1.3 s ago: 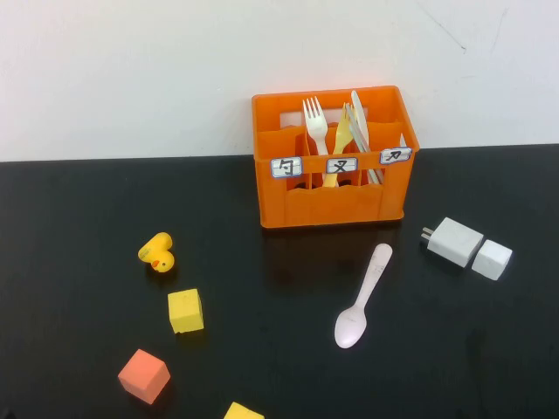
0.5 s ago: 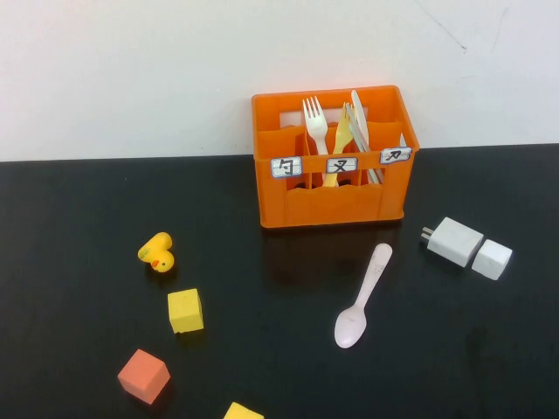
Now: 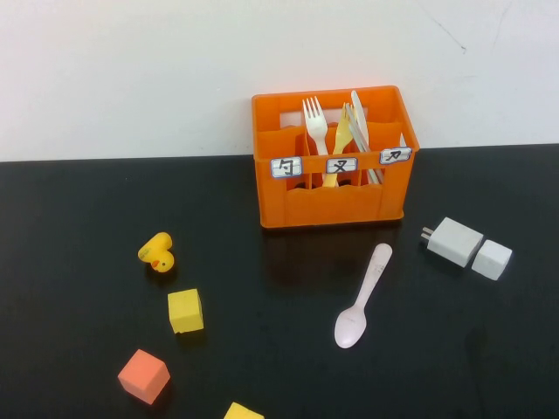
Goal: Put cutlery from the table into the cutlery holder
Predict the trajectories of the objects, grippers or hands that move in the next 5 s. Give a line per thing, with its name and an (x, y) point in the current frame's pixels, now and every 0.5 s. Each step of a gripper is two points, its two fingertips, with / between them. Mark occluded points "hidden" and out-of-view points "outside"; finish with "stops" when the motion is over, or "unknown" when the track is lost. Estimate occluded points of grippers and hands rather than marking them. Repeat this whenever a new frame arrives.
pale pink plastic spoon: (362, 297) (362, 297) (362, 297) (362, 297) (362, 297) (362, 296) (361, 296) (359, 296) (358, 296) (388, 313) (418, 330)
robot's left gripper: outside (75, 276)/(75, 276) (96, 301)/(96, 301) (107, 308)/(107, 308) (112, 305)/(112, 305) (115, 302)/(115, 302) (119, 304)/(119, 304) (122, 304)/(122, 304) (123, 304)/(123, 304) (126, 303)/(126, 303) (133, 304)/(133, 304)
robot's right gripper: outside outside (456, 293)/(456, 293) (383, 284)/(371, 258) (394, 304)/(373, 272) (388, 297)/(368, 268) (414, 338)/(392, 312) (377, 282)/(360, 255) (344, 269)/(337, 251) (395, 315)/(395, 314) (425, 294)/(423, 290)

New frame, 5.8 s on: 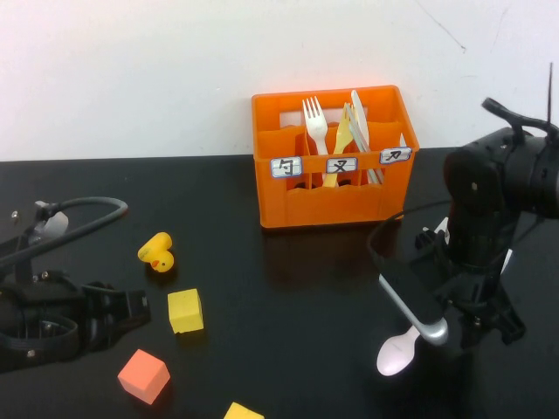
pale pink plastic spoon: (418, 329) (417, 324) (417, 324) (420, 327) (415, 332) (372, 287) (329, 220) (279, 113) (253, 34) (251, 78) (251, 101)
robot's left gripper: (150, 308)/(150, 308) (154, 304)/(154, 304) (157, 301)/(157, 301) (158, 299)/(158, 299) (161, 295)/(161, 295) stops
robot's right gripper: (469, 348)/(442, 317) (452, 327)/(430, 298) (442, 327)/(420, 299) (443, 327)/(434, 316) (442, 332)/(434, 320) (397, 296)/(392, 285) (355, 235)/(355, 223) (281, 149)/(285, 138) (259, 32)/(270, 25) (254, 109)/(264, 104) (255, 126)/(264, 121)

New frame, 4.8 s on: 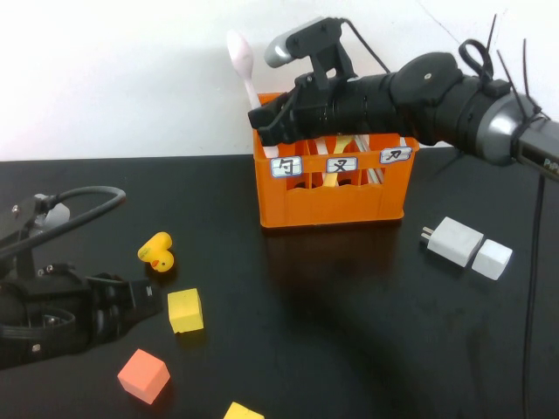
pale pink plastic spoon: (252, 94) (250, 112) (267, 145) (277, 165) stops
robot's left gripper: (163, 297)/(163, 297) (163, 297)/(163, 297) (163, 297)/(163, 297) (62, 216)/(62, 216) outside outside outside (0, 350)/(0, 350) outside outside outside
robot's right gripper: (255, 119)/(264, 114) (250, 132)/(266, 121) (252, 81)/(269, 60) (382, 3)/(382, 2) (534, 112)/(535, 111) outside outside outside outside stops

